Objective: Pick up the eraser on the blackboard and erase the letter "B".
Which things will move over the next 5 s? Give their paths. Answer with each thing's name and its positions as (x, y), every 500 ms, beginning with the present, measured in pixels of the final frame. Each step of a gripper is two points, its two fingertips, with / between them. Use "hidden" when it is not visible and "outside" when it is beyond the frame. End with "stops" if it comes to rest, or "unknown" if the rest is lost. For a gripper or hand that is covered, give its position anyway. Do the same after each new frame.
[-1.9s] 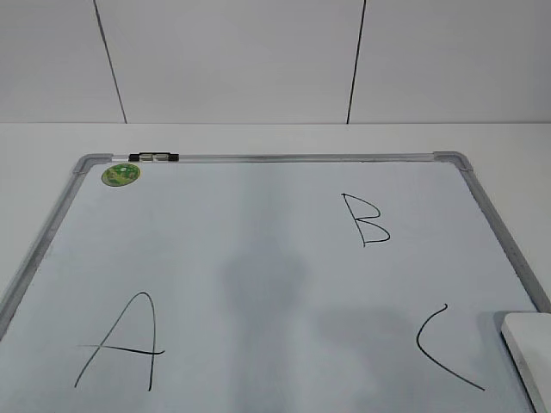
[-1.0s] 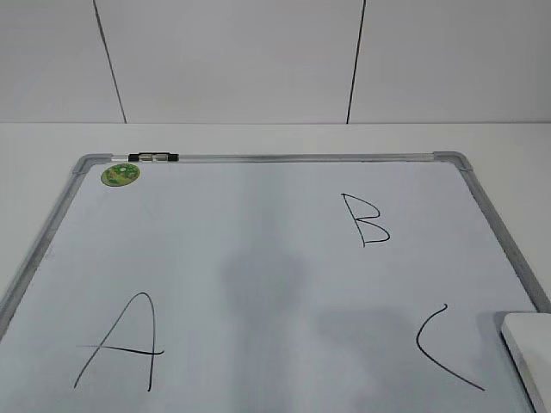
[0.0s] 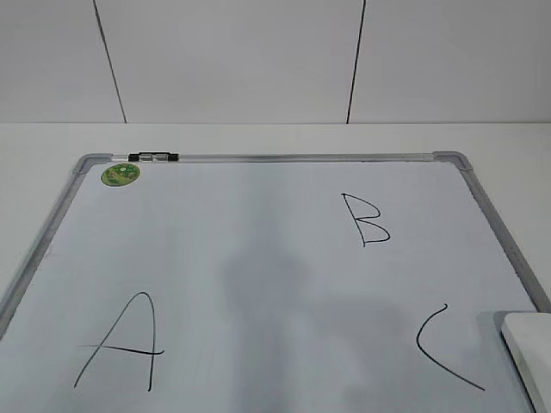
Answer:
left gripper: outside outside outside (3, 234)/(0, 230) (17, 244)/(0, 242) (27, 251)/(3, 251) (33, 259)/(9, 259) (33, 263)/(14, 263) (32, 266)/(19, 265) (32, 268)/(23, 267) (32, 268)/(23, 267)

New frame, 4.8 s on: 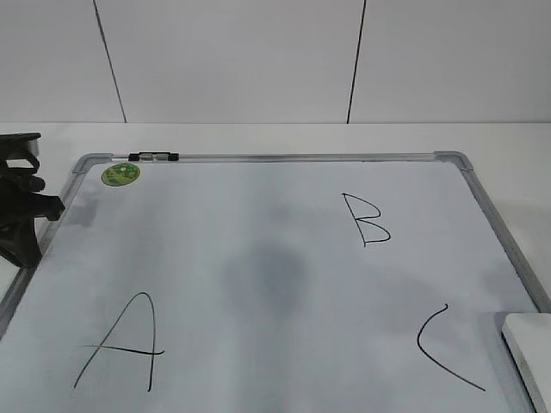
white eraser: (544, 364) (544, 364) (544, 364) (544, 364) (544, 364) (544, 364) (544, 364) (544, 364) (544, 364) (547, 366) (549, 339)
right gripper: outside outside outside outside (543, 371)/(549, 371) (530, 375)/(549, 375) (522, 380)/(549, 380) (523, 380)/(549, 379) (523, 380)/(549, 379) (525, 383)/(549, 380) (526, 345)/(549, 342)

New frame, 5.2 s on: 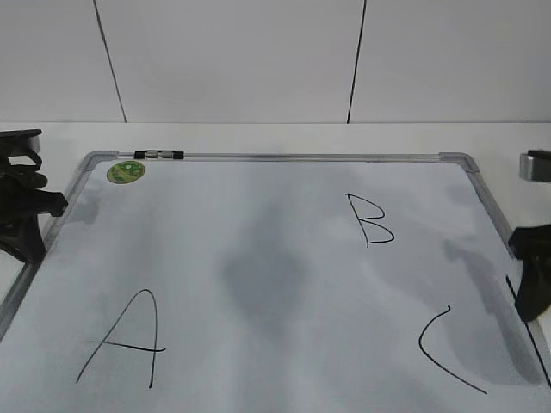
white eraser: (549, 322) (516, 207) (443, 216) (411, 220) (393, 222) (341, 234) (340, 226) (398, 207) (396, 202) (331, 212) (322, 213)
right gripper: (525, 321)/(549, 318) (481, 197)/(548, 185) (410, 210)/(469, 202) (380, 217)/(434, 210) (362, 221)/(415, 210) (310, 235)/(362, 220) (310, 227)/(361, 212) (368, 204)/(420, 193) (366, 199)/(417, 188) (301, 211)/(350, 196) (292, 213)/(342, 198)

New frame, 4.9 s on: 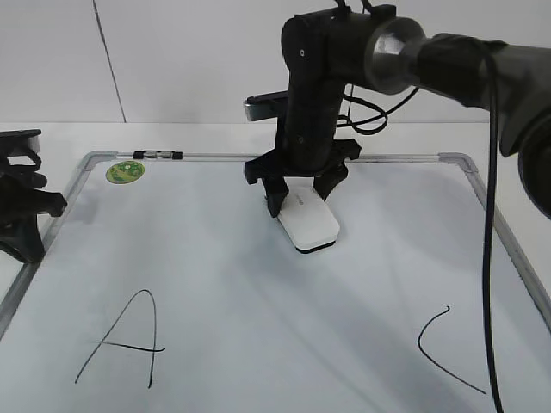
white eraser: (304, 216) (377, 206) (349, 226) (326, 243) (335, 234) (390, 221) (443, 229) (481, 243) (500, 246) (499, 248) (495, 250)
right gripper: (274, 217)/(323, 200) (346, 202)/(397, 191) (317, 225)/(370, 212) (293, 244)/(347, 230) (305, 233)/(358, 223) (359, 218)/(413, 210) (410, 224)/(468, 217) (446, 238)/(508, 232) (466, 240)/(529, 237) (466, 244)/(528, 241) (464, 246)/(525, 244)

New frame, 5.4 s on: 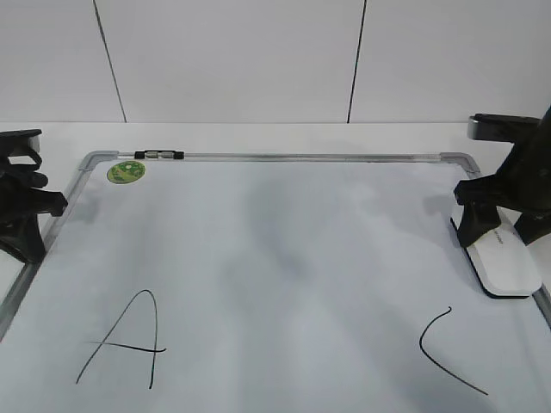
left gripper: (37, 263)/(27, 263) (37, 263)/(27, 263) (37, 263)/(27, 263) (38, 264)/(21, 264) (40, 264)/(10, 264) (4, 241)/(0, 241) outside outside outside outside outside
right gripper: (464, 246)/(525, 244) (462, 243)/(524, 242) (467, 215)/(527, 216) (470, 188)/(529, 192) (469, 170)/(527, 178) (510, 151)/(549, 160) outside outside outside outside outside

